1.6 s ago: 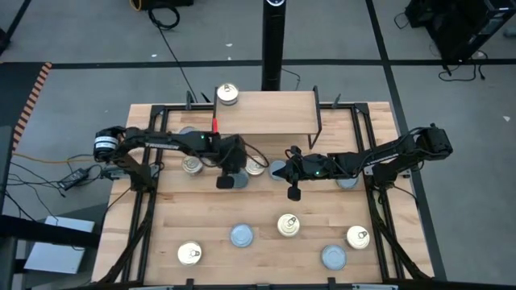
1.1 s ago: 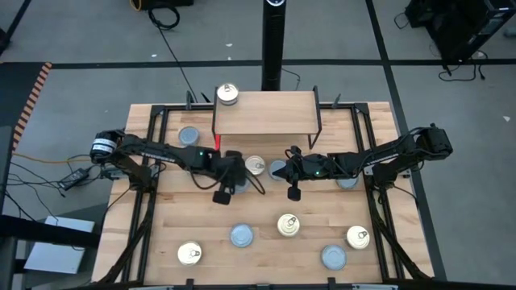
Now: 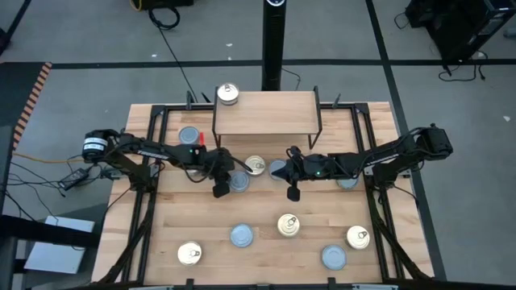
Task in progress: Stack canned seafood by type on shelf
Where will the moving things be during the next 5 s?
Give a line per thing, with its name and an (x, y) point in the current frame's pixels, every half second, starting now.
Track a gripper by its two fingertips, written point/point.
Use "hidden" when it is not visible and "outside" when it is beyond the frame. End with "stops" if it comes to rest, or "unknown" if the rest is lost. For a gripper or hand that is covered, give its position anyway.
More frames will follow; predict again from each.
blue can: (239, 181) (239, 182) (240, 182) (240, 182) (241, 182) (241, 183) (240, 185) (239, 188) (238, 192) (235, 199) (232, 204)
robot's left gripper: (230, 178)/(230, 180) (230, 181)/(230, 181) (230, 180)/(231, 180) (233, 178)/(233, 178) (229, 171)/(229, 171) (236, 170)/(236, 170) (236, 176)/(236, 176) (236, 184)/(236, 184) (238, 187)/(238, 187) (237, 185)/(237, 185) (232, 181)/(232, 181)
robot's right gripper: (272, 175)/(272, 174) (273, 180)/(273, 179) (270, 182)/(270, 181) (268, 181)/(268, 181) (253, 189)/(253, 188) (248, 195)/(248, 194) (246, 191)/(246, 191) (241, 186)/(241, 185) (243, 184)/(243, 183) (243, 184)/(243, 181) (245, 180)/(246, 174)

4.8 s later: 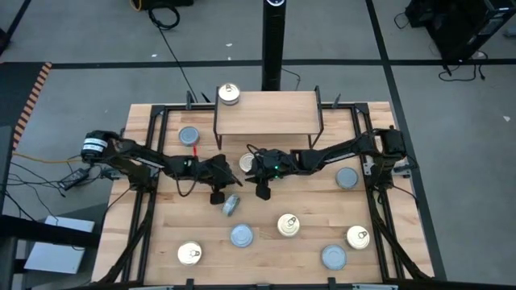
robot's left gripper: (234, 183)/(234, 183) (227, 181)/(227, 181) (224, 182)/(224, 182) (225, 182)/(225, 182) (225, 181)/(225, 181) (226, 181)/(226, 181) (226, 177)/(226, 177) stops
robot's right gripper: (245, 181)/(246, 175) (244, 179)/(245, 172) (239, 191)/(238, 177) (240, 194)/(236, 177) (238, 193)/(234, 176) (234, 203)/(228, 187) (235, 211)/(227, 196) (235, 208)/(226, 194) (238, 208)/(230, 195) (238, 204)/(234, 196) (245, 181)/(241, 173)

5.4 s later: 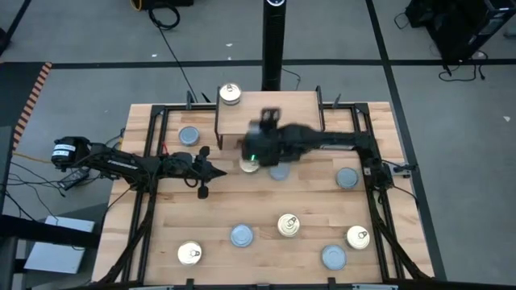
robot's right gripper: (264, 131)/(265, 122) (296, 102)/(297, 94) (298, 103)/(301, 94) (297, 108)/(300, 95) (301, 108)/(304, 96) (293, 93)/(293, 92) (287, 101)/(287, 100) (291, 99)/(291, 99) (289, 98)/(289, 97) (275, 117)/(276, 117) (271, 146)/(271, 146)

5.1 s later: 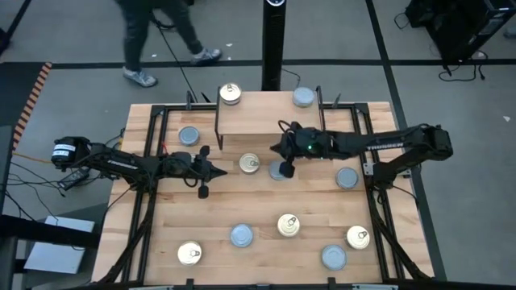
robot's right gripper: (270, 149)/(271, 148) (270, 149)/(270, 148) (269, 149)/(270, 147) (269, 149)/(270, 147) (267, 147)/(268, 145) (266, 143)/(266, 142) (265, 143)/(266, 141) stops

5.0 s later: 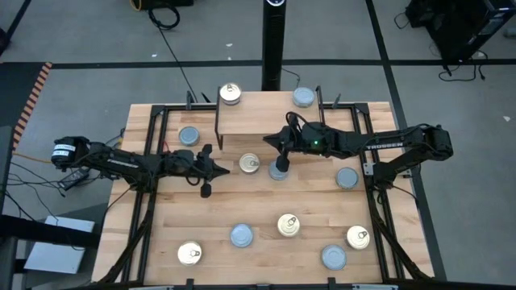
robot's left gripper: (230, 172)/(230, 172) (230, 172)/(230, 172) (229, 172)/(229, 172) (229, 173)/(229, 173) (229, 173)/(229, 173) (230, 173)/(230, 173) (238, 174)/(238, 174) (240, 175)/(240, 175) (240, 175)/(240, 175) (244, 170)/(243, 175) (249, 169)/(249, 174)
robot's right gripper: (263, 140)/(264, 138) (263, 141)/(263, 141) (256, 156)/(257, 155) (252, 162)/(252, 161) (252, 162)/(252, 161) (253, 169)/(253, 168) (256, 173)/(256, 172) (263, 178)/(263, 178) (266, 183)/(266, 182) stops

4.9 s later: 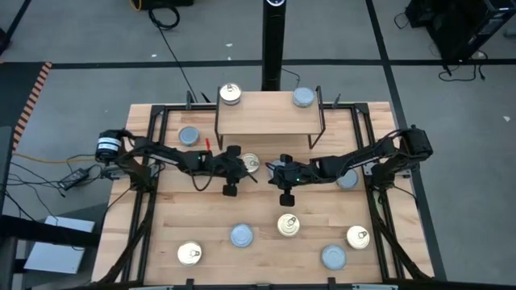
silver pull-tab can: (249, 164) (250, 163) (250, 162) (248, 163) (246, 163) (244, 161) (244, 148) (238, 133) (232, 121) (229, 117) (231, 117)
robot's left gripper: (248, 170)/(248, 174) (248, 169)/(248, 174) (247, 172)/(247, 172) (245, 175)/(245, 175) (244, 171)/(244, 171) (242, 170)/(242, 170) (244, 157)/(244, 157) (238, 138)/(238, 138) (234, 131)/(234, 131) (231, 125)/(231, 125) (235, 126)/(235, 126)

